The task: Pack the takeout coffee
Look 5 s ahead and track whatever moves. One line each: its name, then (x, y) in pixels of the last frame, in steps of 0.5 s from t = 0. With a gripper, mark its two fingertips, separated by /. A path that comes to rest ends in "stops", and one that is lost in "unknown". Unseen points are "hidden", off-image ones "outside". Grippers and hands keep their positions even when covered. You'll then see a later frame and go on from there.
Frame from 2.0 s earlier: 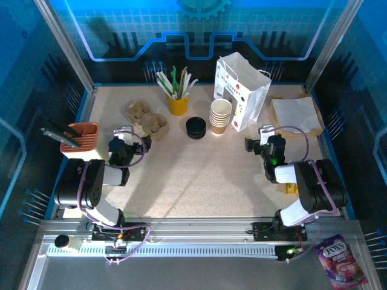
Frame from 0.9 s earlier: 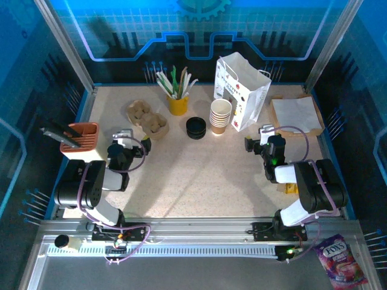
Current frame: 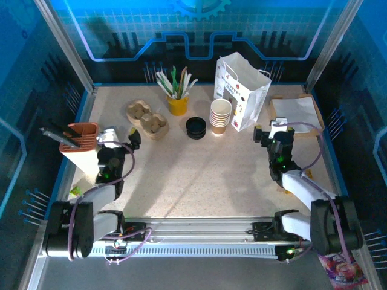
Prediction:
brown paper cup: (221, 111) (221, 111) (221, 111) (221, 111) (221, 111) (221, 111) (220, 111) (219, 111) (218, 107) (220, 95) (206, 143)
robot's left gripper: (112, 132)/(133, 129) (139, 125)/(161, 122) (156, 127)/(177, 130) (161, 124)/(180, 125) (162, 123)/(180, 124) (162, 123)/(180, 124) (162, 124)/(180, 124) (162, 124)/(180, 124) (162, 124)/(180, 125) (162, 123)/(180, 122) (150, 126)/(167, 122)
robot's right gripper: (261, 126)/(283, 127) (242, 118)/(265, 117) (222, 121)/(243, 116) (220, 116)/(235, 113) (225, 109)/(234, 107) (227, 107)/(233, 106) (228, 108)/(231, 107) (227, 106)/(229, 106) (227, 103)/(228, 103) (231, 89)/(231, 89) (216, 133)/(217, 133)

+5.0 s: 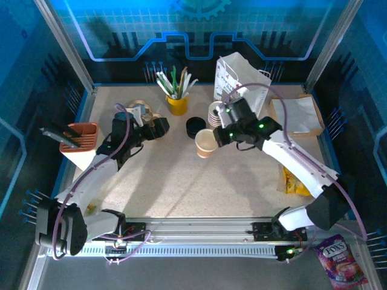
brown paper cup: (206, 143) (189, 163) (187, 168) stops
brown paper cup: (218, 114) (218, 114) (218, 114) (218, 114) (218, 114) (218, 114) (217, 114) (217, 112) (217, 109) (218, 122) (221, 144)
robot's left gripper: (150, 126)/(167, 122) (150, 127)/(168, 124) (150, 128)/(168, 124) (159, 128)/(176, 126) (171, 127)/(188, 129) (171, 127)/(188, 129) (170, 128)/(188, 130) (170, 128)/(188, 130) (170, 128)/(188, 130) (170, 128)/(188, 130) (170, 132)/(187, 134)
robot's right gripper: (216, 134)/(216, 134) (197, 153)/(197, 153) (191, 162)/(195, 160) (201, 143)/(209, 138) (220, 112)/(231, 111) (222, 110)/(230, 109) (225, 108)/(228, 108) (226, 108)/(227, 108) (226, 104)/(227, 104) (228, 96)/(228, 96) (238, 125)/(239, 125)

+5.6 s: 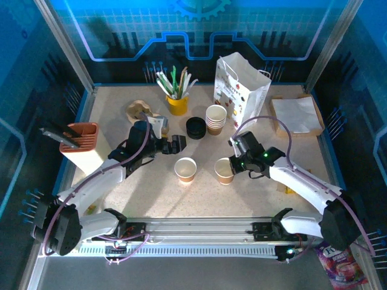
robot's left gripper: (168, 137)/(185, 139) (168, 138)/(185, 139) (176, 128)/(193, 129) (178, 123)/(192, 126) (182, 125)/(189, 126) (185, 125)/(188, 126) stops
robot's right gripper: (234, 162)/(234, 162) (229, 162)/(237, 159) (224, 143)/(236, 139) stops

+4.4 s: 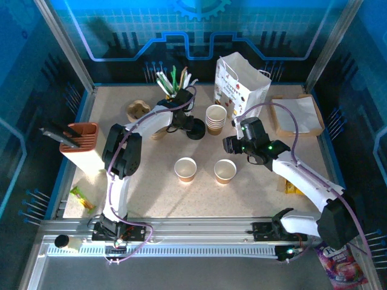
black plastic lid: (196, 127) (195, 127) (194, 126) (192, 126) (188, 127) (190, 115) (192, 105) (193, 103) (193, 101) stops
robot's left gripper: (185, 126)/(188, 127) (185, 126)/(188, 127) (184, 123)/(187, 124) (183, 124)/(184, 124) (178, 126)/(179, 126) (175, 112)/(177, 112) (185, 106)/(186, 106) (187, 101)/(187, 101) stops
robot's right gripper: (226, 141)/(239, 138) (226, 141)/(239, 138) (226, 141)/(239, 138) (226, 141)/(239, 138) (227, 140)/(240, 137) (220, 115)/(231, 114) (205, 99)/(212, 106) (201, 95)/(202, 106) (200, 91)/(198, 101) stops

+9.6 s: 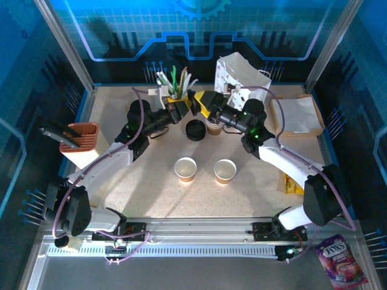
black plastic lid: (194, 102) (194, 102) (193, 102) (193, 102) (193, 103) (192, 103) (196, 105) (204, 108) (192, 142) (185, 161) (184, 166)
robot's left gripper: (190, 103)/(190, 103) (190, 104)/(190, 104) (190, 103)/(190, 103) (190, 102)/(190, 102) (189, 103)/(190, 103) (189, 104)/(189, 104) (188, 104)/(190, 103) (176, 113)/(184, 110) (158, 124)/(168, 120) (158, 129)/(168, 125) (158, 131)/(169, 127)
robot's right gripper: (196, 96)/(198, 104) (196, 96)/(197, 105) (194, 96)/(194, 105) (195, 94)/(194, 104) (194, 96)/(194, 105) (194, 97)/(194, 105) (194, 97)/(194, 104) (206, 100)/(209, 107) (189, 142)/(199, 139) (179, 167)/(189, 157) (179, 169)/(190, 158)

